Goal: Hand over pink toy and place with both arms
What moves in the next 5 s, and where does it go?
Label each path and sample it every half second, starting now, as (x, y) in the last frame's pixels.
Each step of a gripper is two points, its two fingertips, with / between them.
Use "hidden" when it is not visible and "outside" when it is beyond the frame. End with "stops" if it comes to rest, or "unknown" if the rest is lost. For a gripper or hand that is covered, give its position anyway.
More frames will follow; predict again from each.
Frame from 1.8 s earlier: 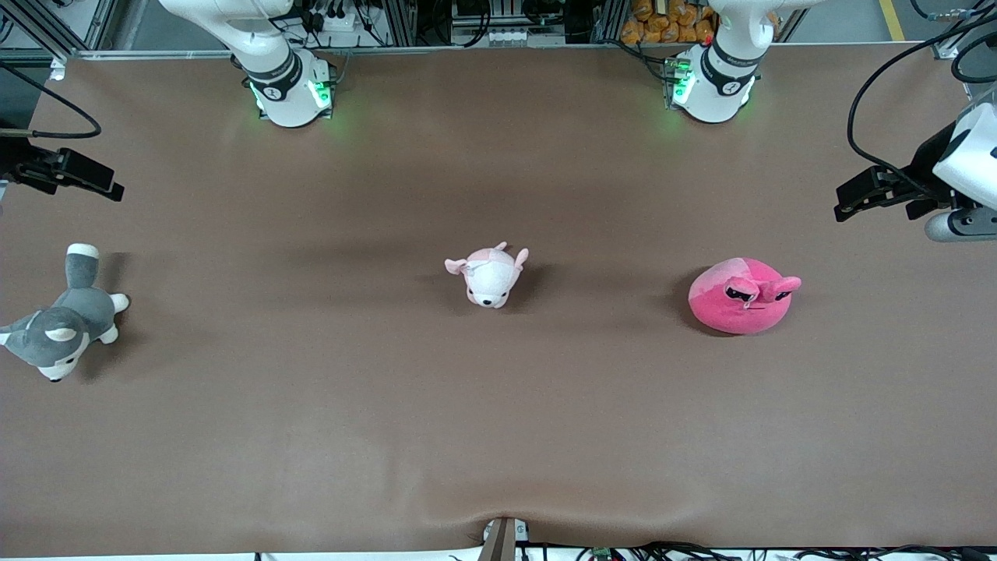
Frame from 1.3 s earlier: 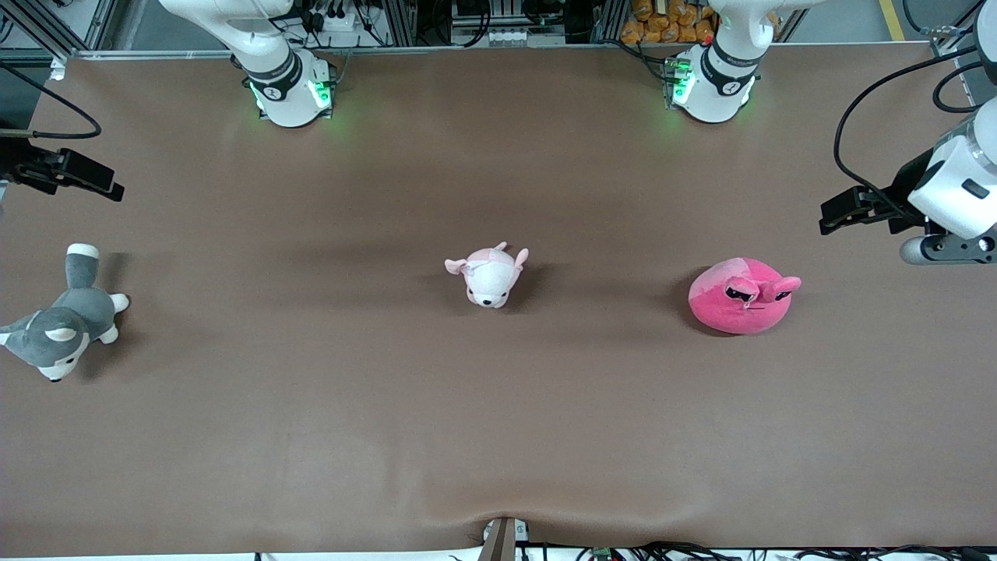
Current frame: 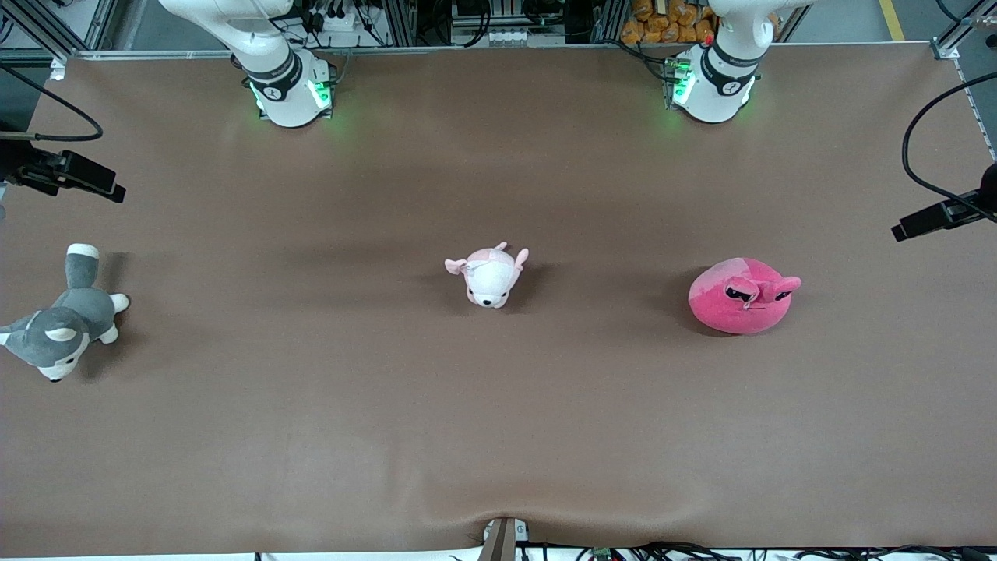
robot's left gripper: (902, 238)/(961, 219) (888, 259)/(936, 228) (867, 280)/(916, 250) (842, 295)/(871, 250) (821, 298)/(840, 249) (801, 298)/(804, 244) (800, 299)/(795, 245) (792, 305)/(787, 253) (801, 305)/(797, 257) (786, 295)/(785, 262) (777, 284)/(777, 277)

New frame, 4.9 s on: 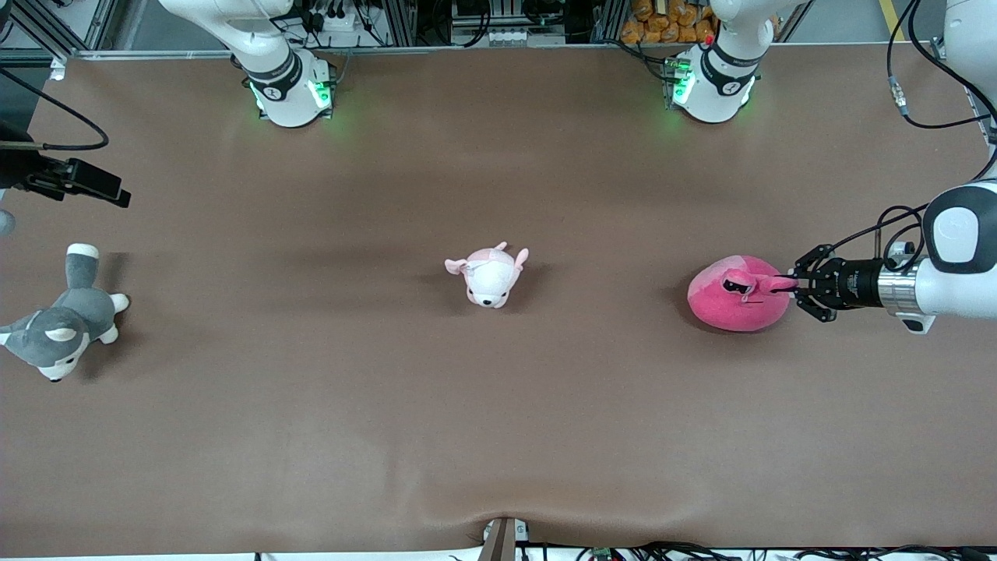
bright pink plush toy: (740, 293) (719, 293) (698, 280) (645, 263) (592, 257) (563, 257) (539, 257) (526, 265) (516, 272) stops
robot's left gripper: (780, 286)/(780, 274) (752, 278)/(752, 272) (741, 256)/(741, 249) (677, 234)/(676, 227) (611, 233)/(610, 226) (579, 230)/(578, 223) (555, 233)/(553, 226) (530, 241)/(528, 235) (519, 242)/(517, 235) stops
robot's right gripper: (66, 195)/(126, 201) (72, 197)/(131, 203) (187, 221)/(244, 215) (290, 269)/(339, 259) (321, 268)/(367, 258) (368, 262)/(407, 257) (432, 242)/(468, 252) (464, 228)/(499, 242) (468, 225)/(502, 240) (459, 236)/(493, 247) (459, 238)/(494, 244)

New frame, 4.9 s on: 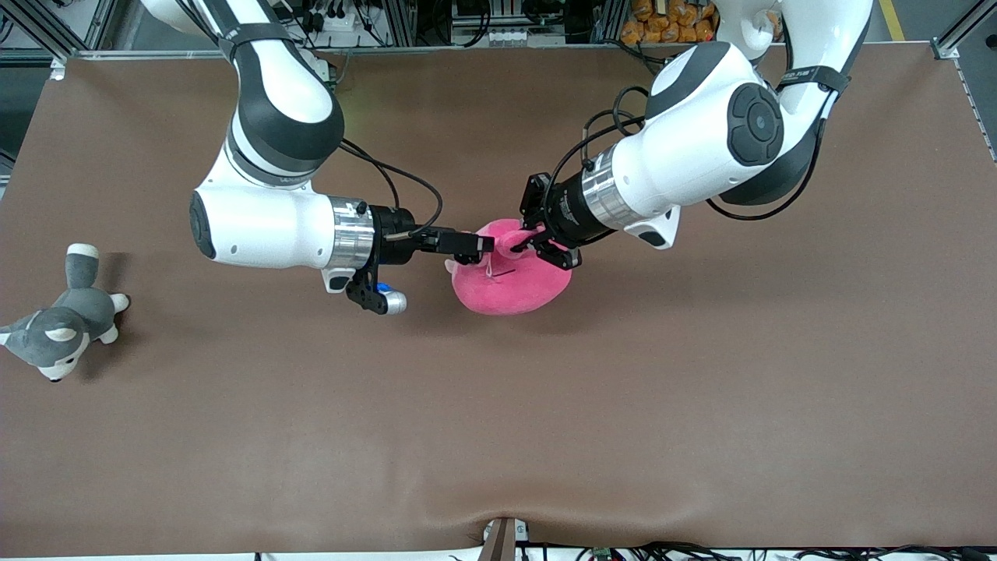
bright pink plush toy: (511, 266) (512, 267) (505, 273) (476, 290) (410, 308) (320, 291) (274, 283) (257, 283) (254, 288) stops
robot's left gripper: (518, 241)/(515, 234) (517, 241)/(515, 234) (518, 241)/(516, 235) (548, 266)/(535, 224) (664, 288)/(667, 227) (694, 282)/(719, 233) (708, 282)/(743, 239) (701, 280)/(741, 242) (720, 281)/(764, 248) (740, 266)/(790, 238) (781, 253)/(839, 235)
robot's right gripper: (459, 238)/(494, 244) (475, 239)/(492, 242) (480, 242)/(485, 242) (467, 253)/(471, 254) (403, 275)/(406, 275) (292, 267)/(294, 268) (234, 258)/(235, 259) (225, 258)/(227, 260) (201, 265)/(214, 272) (159, 287)/(188, 286) (157, 295)/(206, 285)

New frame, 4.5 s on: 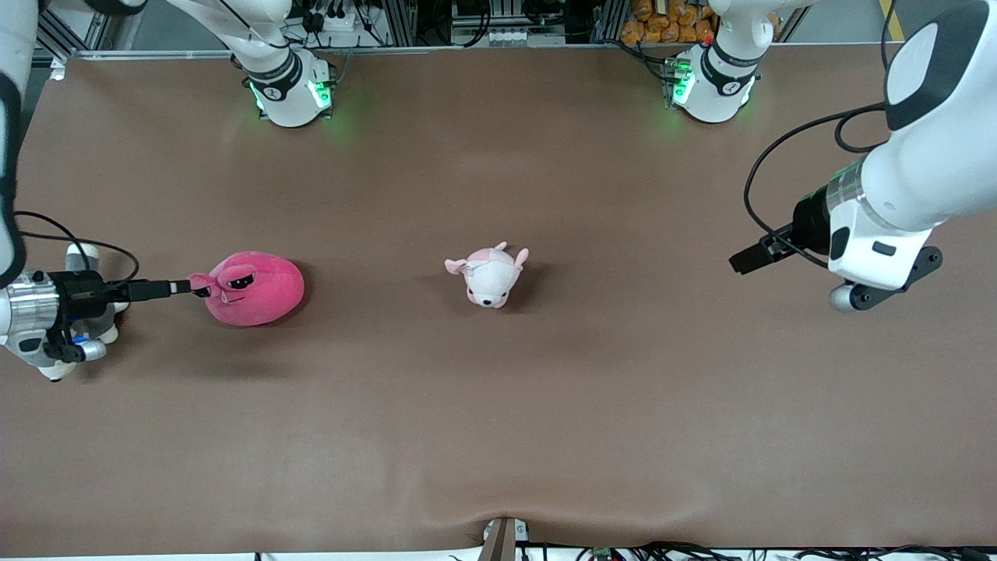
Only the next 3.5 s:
robot's left gripper: (739, 268)/(788, 240) (776, 254)/(832, 236) (828, 206)/(891, 190) (827, 190)/(889, 176) (831, 190)/(895, 178) (833, 187)/(897, 176) stops
robot's right gripper: (161, 284)/(188, 285) (157, 297)/(205, 286) (125, 275)/(179, 264) (56, 233)/(114, 226) (52, 193)/(110, 193) (48, 192)/(109, 192) (59, 192)/(120, 191) (56, 188)/(119, 187)

